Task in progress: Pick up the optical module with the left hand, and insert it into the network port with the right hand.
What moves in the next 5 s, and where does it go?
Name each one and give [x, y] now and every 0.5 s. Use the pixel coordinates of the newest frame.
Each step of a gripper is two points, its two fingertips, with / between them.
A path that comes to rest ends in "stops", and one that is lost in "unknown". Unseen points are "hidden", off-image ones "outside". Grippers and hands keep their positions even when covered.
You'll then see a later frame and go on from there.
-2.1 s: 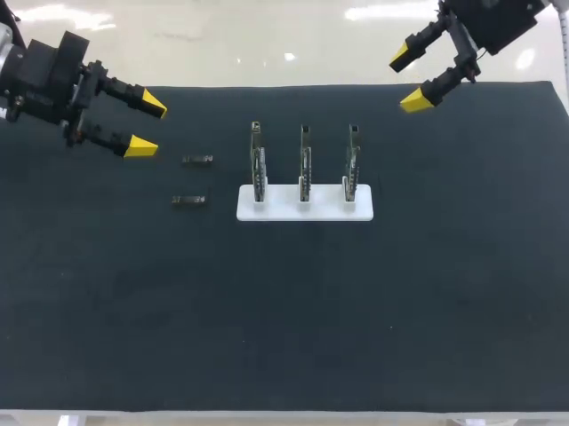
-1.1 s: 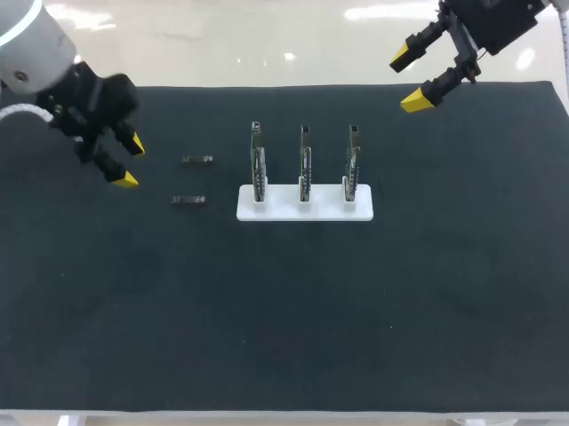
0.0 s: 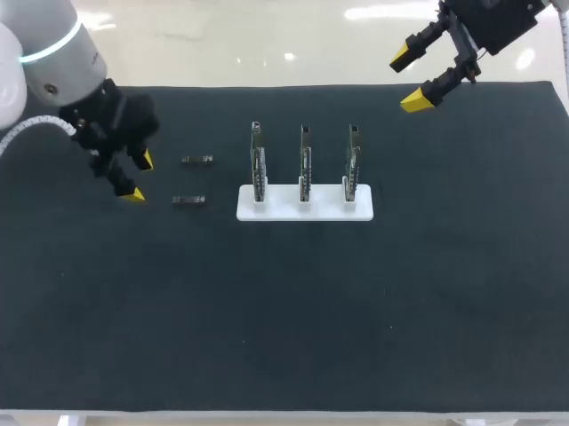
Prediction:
metal optical module: [188, 201] [188, 201] [188, 201] [188, 201] [188, 201] [188, 201] [188, 201] [188, 200] [192, 196] [191, 178] [179, 144]
robot's left gripper: [148, 165]/[137, 203] [160, 167]/[154, 205] [171, 171]/[164, 207] [173, 174]/[167, 210] [174, 176]/[168, 212] [175, 180]/[169, 212] [175, 185]/[171, 207] [176, 187]/[172, 206] [180, 189]/[177, 205] [183, 183]/[181, 198] [167, 143]/[164, 157]

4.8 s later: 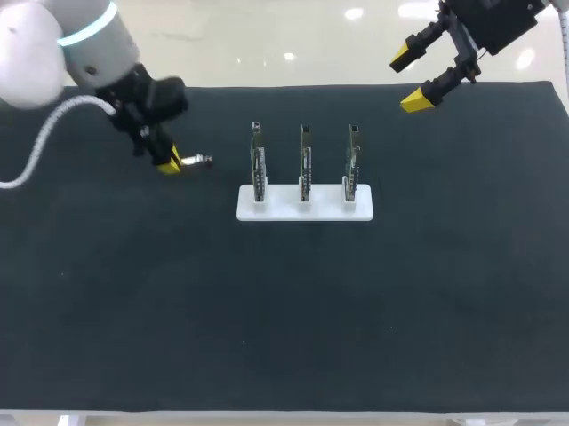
metal optical module: [188, 162] [166, 119] [140, 98] [129, 90] [142, 86] [168, 89] [196, 93] [225, 96] [248, 99] stops
robot's left gripper: [175, 159]/[172, 173] [156, 120]/[151, 135] [134, 96]/[128, 114] [128, 98]/[122, 116] [143, 86]/[137, 106] [173, 93]/[168, 113] [204, 102]/[201, 121] [237, 106]/[234, 125] [252, 102]/[250, 120] stops
robot's right gripper: [405, 106]/[395, 70] [405, 106]/[395, 70] [405, 106]/[395, 70] [405, 106]/[395, 70] [405, 106]/[395, 70] [405, 106]/[395, 70] [405, 106]/[395, 70] [405, 106]/[395, 70] [405, 106]/[395, 70] [405, 106]/[395, 70] [376, 97]/[375, 60]

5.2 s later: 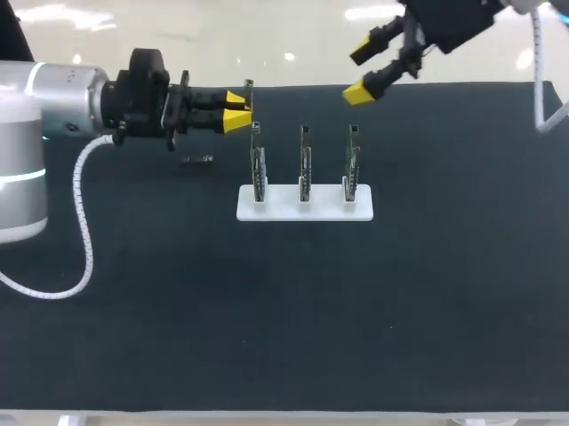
robot's left gripper: [252, 102]/[250, 120] [252, 102]/[250, 120] [252, 102]/[250, 120] [252, 102]/[250, 120] [252, 102]/[250, 120] [252, 102]/[250, 120] [252, 102]/[250, 120] [252, 98]/[249, 125] [252, 92]/[247, 135] [220, 96]/[215, 139] [174, 89]/[164, 132]
robot's right gripper: [350, 98]/[356, 62] [297, 107]/[307, 65] [270, 101]/[280, 61] [251, 102]/[260, 62] [250, 103]/[256, 70] [243, 101]/[249, 74] [241, 96]/[244, 79] [240, 90]/[242, 84] [242, 90]/[244, 83] [246, 89]/[247, 83] [250, 90]/[251, 83]

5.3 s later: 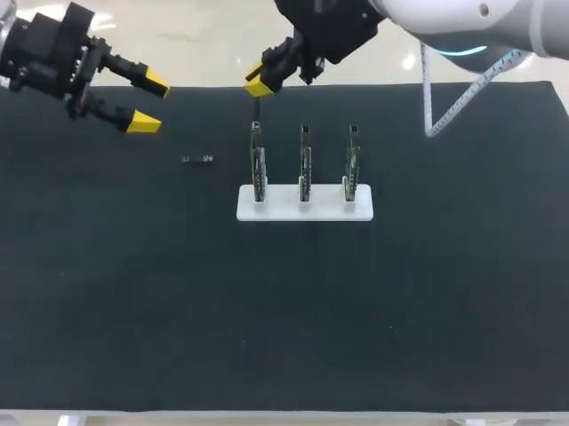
metal optical module: [257, 101] [257, 97] [266, 100] [284, 102] [302, 104] [303, 107] stops
robot's right gripper: [251, 90]/[252, 84] [251, 86]/[251, 80] [258, 90]/[258, 83] [283, 91]/[283, 85] [297, 95]/[297, 89] [298, 98]/[298, 93] stops

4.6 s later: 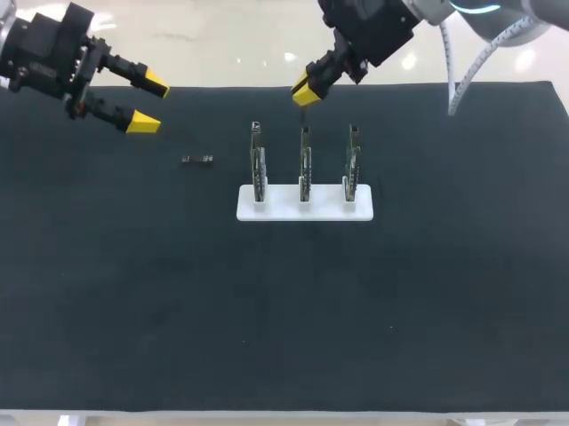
metal optical module: [303, 110] [305, 110] [306, 109] [306, 110] [306, 111] [305, 114] [305, 118] [305, 133] stops
robot's right gripper: [298, 100]/[297, 95] [297, 100]/[297, 95] [300, 98]/[300, 94] [299, 102]/[299, 97] [301, 101]/[300, 96] [301, 104]/[300, 99] [299, 105]/[298, 100] [298, 103]/[297, 84] [299, 106]/[299, 105] [302, 114]/[302, 114] [303, 119]/[303, 119]

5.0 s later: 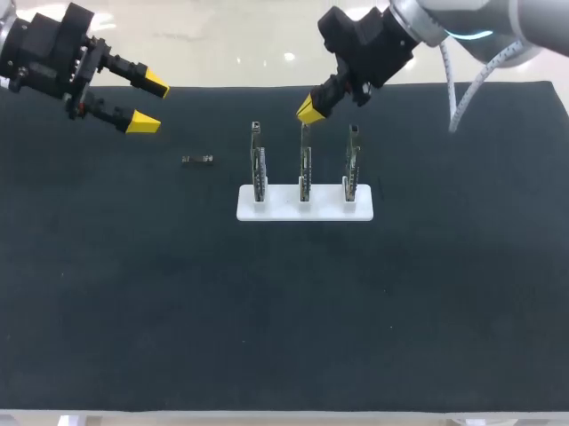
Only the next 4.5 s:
robot's left gripper: [167, 87]/[156, 130] [167, 87]/[156, 130] [167, 87]/[156, 130] [167, 87]/[156, 130] [167, 87]/[156, 130] [167, 87]/[156, 130] [167, 87]/[156, 130] [162, 101]/[152, 144] [156, 110]/[149, 150] [156, 121]/[147, 157]
robot's right gripper: [303, 119]/[303, 119] [302, 123]/[302, 122] [302, 123]/[302, 122] [314, 87]/[314, 87] [362, 76]/[362, 75] [388, 69]/[388, 67] [393, 83]/[384, 55] [394, 88]/[383, 50] stops

